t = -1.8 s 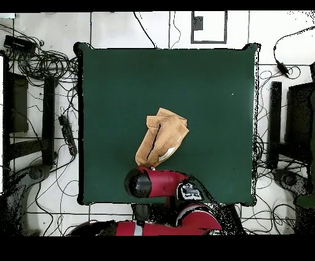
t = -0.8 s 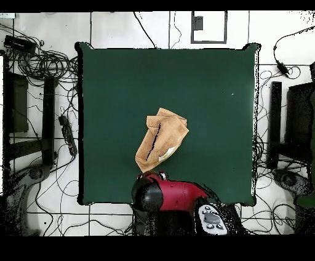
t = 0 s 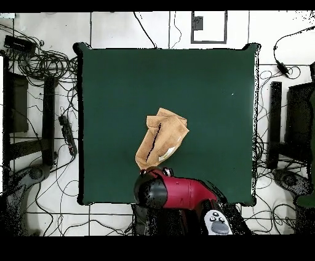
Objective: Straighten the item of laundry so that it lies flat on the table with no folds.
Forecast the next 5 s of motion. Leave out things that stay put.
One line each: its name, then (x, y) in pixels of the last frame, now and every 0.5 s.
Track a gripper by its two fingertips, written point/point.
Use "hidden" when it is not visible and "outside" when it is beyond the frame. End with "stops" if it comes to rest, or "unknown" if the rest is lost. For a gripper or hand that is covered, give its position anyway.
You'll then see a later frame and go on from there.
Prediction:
gripper: (154, 168)/(164, 167) (152, 156)/(162, 155) (151, 145)/(161, 144) (151, 142)/(161, 142) (151, 144)/(160, 143) (152, 144)/(161, 143) (159, 144)/(159, 144) (159, 144)/(159, 144) (160, 145)/(160, 145) (164, 146)/(164, 146) (166, 150)/(166, 150)

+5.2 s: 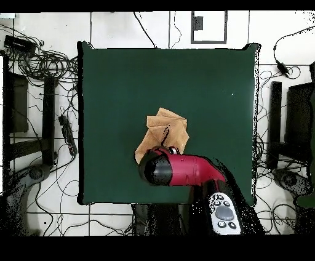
tan towel: (162, 140) (163, 142) (163, 151) (161, 161) (160, 168) (176, 171) (191, 172) (188, 173) (180, 174) (175, 172) (167, 168)
gripper: (167, 150)/(167, 150) (171, 152)/(171, 152) (172, 159)/(172, 159) (167, 171)/(167, 171) (171, 178)/(171, 178) (188, 183)/(188, 183) (210, 181)/(210, 181) (202, 181)/(202, 181) (191, 179)/(191, 179) (181, 175)/(181, 175) (165, 175)/(165, 175)

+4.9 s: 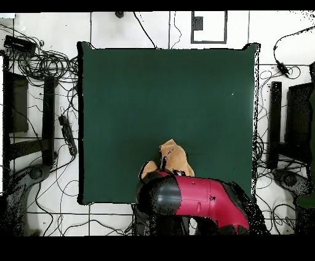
tan towel: (168, 168) (162, 167) (157, 167) (152, 168) (142, 170) (130, 174) (124, 175) (124, 175) stops
gripper: (168, 175)/(168, 175) (154, 172)/(154, 172) (141, 163)/(141, 163) (134, 163)/(134, 163) (119, 169)/(119, 169) (100, 177)/(100, 177) (97, 182)/(100, 183) (98, 182)/(107, 184) (109, 176)/(118, 178) (133, 173)/(143, 176) (150, 184)/(158, 190)

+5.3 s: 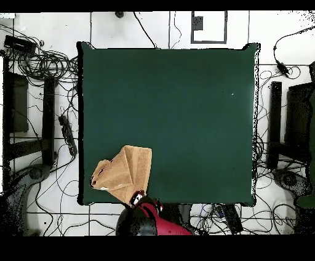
gripper: (146, 192)/(155, 197) (145, 198)/(153, 204) (140, 201)/(147, 207) (130, 206)/(137, 211) (122, 205)/(129, 211) (118, 199)/(125, 205) (114, 188)/(122, 193) (116, 171)/(123, 176) (121, 156)/(129, 161) stops

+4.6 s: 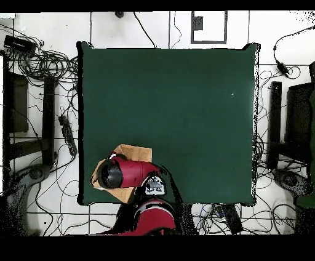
tan towel: (125, 175) (125, 175) (123, 174) (121, 173) (120, 172) (119, 173) (114, 175) (108, 177) (104, 178) (97, 180) (89, 190)
gripper: (123, 155)/(130, 159) (123, 155)/(130, 159) (122, 155)/(130, 159) (121, 156)/(121, 156) (119, 156)/(119, 156) (119, 158)/(119, 158) (111, 168)/(111, 168) (102, 171)/(102, 171) (94, 175)/(95, 175) (89, 179)/(89, 179) (78, 193)/(78, 193)

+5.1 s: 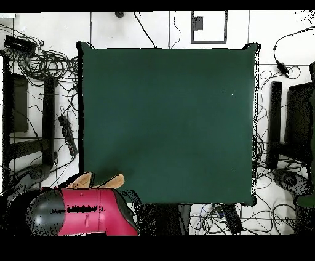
tan towel: (87, 194) (82, 192) (83, 178) (94, 156) (114, 134) (128, 120) (141, 113) (152, 117) (155, 122) (154, 125) (152, 129)
gripper: (73, 198)/(74, 198) (67, 197)/(67, 197) (69, 180)/(69, 180) (84, 157)/(85, 157) (111, 129)/(111, 130) (124, 113)/(124, 113) (134, 108)/(134, 108) (146, 114)/(147, 114) (152, 120)/(152, 120) (149, 122)/(149, 122) (143, 126)/(143, 127)

